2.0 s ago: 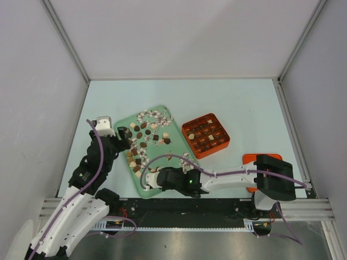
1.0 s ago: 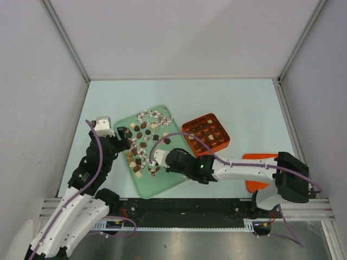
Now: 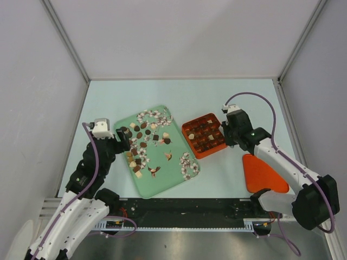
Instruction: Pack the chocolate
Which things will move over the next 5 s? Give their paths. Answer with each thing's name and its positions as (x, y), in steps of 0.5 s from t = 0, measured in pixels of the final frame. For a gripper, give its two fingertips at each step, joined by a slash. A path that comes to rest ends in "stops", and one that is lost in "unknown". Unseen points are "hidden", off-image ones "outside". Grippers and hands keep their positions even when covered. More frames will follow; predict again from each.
robot's right gripper: (226, 139)/(229, 138) (225, 141)/(228, 140) (224, 140)/(228, 140) (224, 141)/(228, 140) (223, 137)/(227, 136) (193, 149)/(196, 146) (167, 152)/(169, 148) (161, 151)/(163, 147) (157, 151)/(159, 146) (152, 149)/(154, 144) (152, 146)/(152, 145)

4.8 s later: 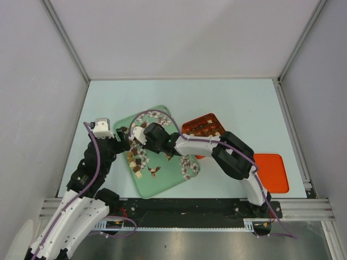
brown round chocolate: hidden (145, 144) (157, 143) (169, 137) (182, 130) (188, 128) (188, 129) (188, 129) (188, 130) hidden hidden
robot's right gripper: (151, 146)/(152, 144) (158, 149)/(159, 147) (171, 149)/(172, 147) (186, 145)/(187, 143) (200, 134)/(202, 132) (198, 137)/(200, 136) (196, 137)/(199, 135) (196, 138)/(200, 135) (196, 137)/(199, 134) (186, 140)/(189, 137) (180, 148)/(182, 145)

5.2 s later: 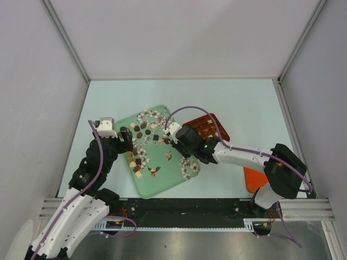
robot's right gripper: (180, 150)/(183, 147) (182, 150)/(185, 147) (183, 150)/(186, 147) (183, 149)/(187, 147) (180, 151)/(183, 149) (179, 155)/(183, 152) (178, 152)/(182, 148) (175, 149)/(179, 145) (174, 147)/(176, 145) (176, 143)/(177, 141) (197, 141)/(199, 140)

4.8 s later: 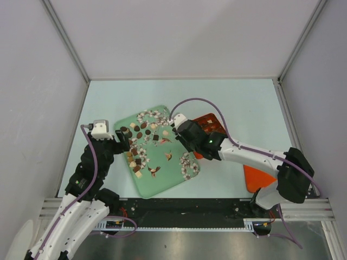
pale blue tongs: hidden (209, 143) (213, 153) (215, 156) (215, 156) (215, 156) (214, 156) (214, 156) (219, 149) (247, 131) (256, 130)
robot's left gripper: (110, 134)/(127, 133) (115, 134)/(132, 134) (119, 133)/(136, 135) stops
robot's right gripper: (187, 141)/(188, 139) (210, 144)/(212, 143) (216, 157)/(218, 156) (216, 157)/(218, 156) (215, 157)/(218, 156) (214, 157)/(218, 156) (214, 158)/(218, 157) (213, 159)/(219, 157) (216, 153)/(220, 152) (249, 131)/(253, 132) (257, 128)/(261, 130)

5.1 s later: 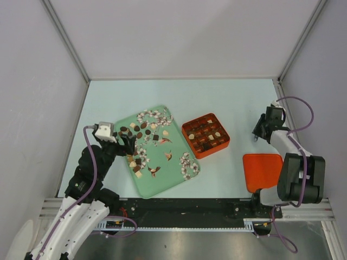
green floral tray: (156, 151) (156, 151) (156, 151) (156, 151) (156, 151) (154, 149) (137, 133) stops
orange compartment box: (205, 135) (205, 135) (205, 135) (205, 135) (205, 135) (205, 135) (205, 135) (205, 135) (205, 136) (198, 138) (195, 139)
white oval chocolate: (217, 134) (217, 134) (217, 134) hidden (217, 134) (217, 134) (217, 134) (217, 134) (217, 134) (210, 139) (208, 141)
brown round chocolate: (188, 130) (188, 130) (188, 130) (188, 130) (188, 130) (188, 130) (188, 130) (188, 130) (187, 130) (181, 130) (179, 131)
dark round chocolate: (206, 146) (206, 146) (206, 146) hidden (206, 146) (206, 146) (206, 146) hidden (205, 147) (196, 149) (191, 149)
white square chocolate: (165, 133) (165, 133) (165, 133) (165, 133) (165, 133) (164, 131) (149, 118) (147, 115) stops
robot's left gripper: (118, 133)/(135, 135) (118, 133)/(135, 135) (117, 133)/(135, 135) (114, 133)/(132, 134) (110, 133)/(128, 133) (109, 133)/(127, 133) (103, 134)/(122, 132) (104, 134)/(122, 132) stops
robot's right gripper: (256, 131)/(260, 133) (250, 133)/(260, 138) (234, 121)/(251, 124) (190, 152)/(203, 139) (186, 188)/(191, 170) (181, 182)/(184, 163) (154, 162)/(159, 145) (181, 141)/(195, 129) (219, 125)/(235, 126) (203, 141)/(216, 139) (225, 142)/(241, 145)

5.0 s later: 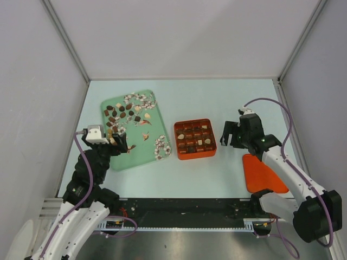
orange lid: (265, 173) (265, 173) (261, 173) (250, 172) (242, 163) (216, 151) (208, 148) (205, 147) (208, 145) (197, 130) (183, 117)
robot's left gripper: (106, 134)/(124, 133) (106, 134)/(124, 133) (106, 134)/(125, 133) (107, 134)/(125, 133) (117, 134)/(135, 135) (157, 141)/(170, 148) (181, 149)/(193, 158) (192, 154)/(198, 158) (195, 150)/(196, 151) (184, 131)/(185, 132) (168, 114)/(170, 115)
robot's right gripper: (222, 140)/(238, 142) (238, 154)/(249, 159) (239, 162)/(244, 164) (233, 157)/(233, 157) (226, 147)/(226, 147) (205, 139)/(205, 139) (194, 136)/(194, 136) (194, 137)/(194, 137) (197, 135)/(197, 135) (201, 131)/(211, 130) (207, 126)/(220, 128)

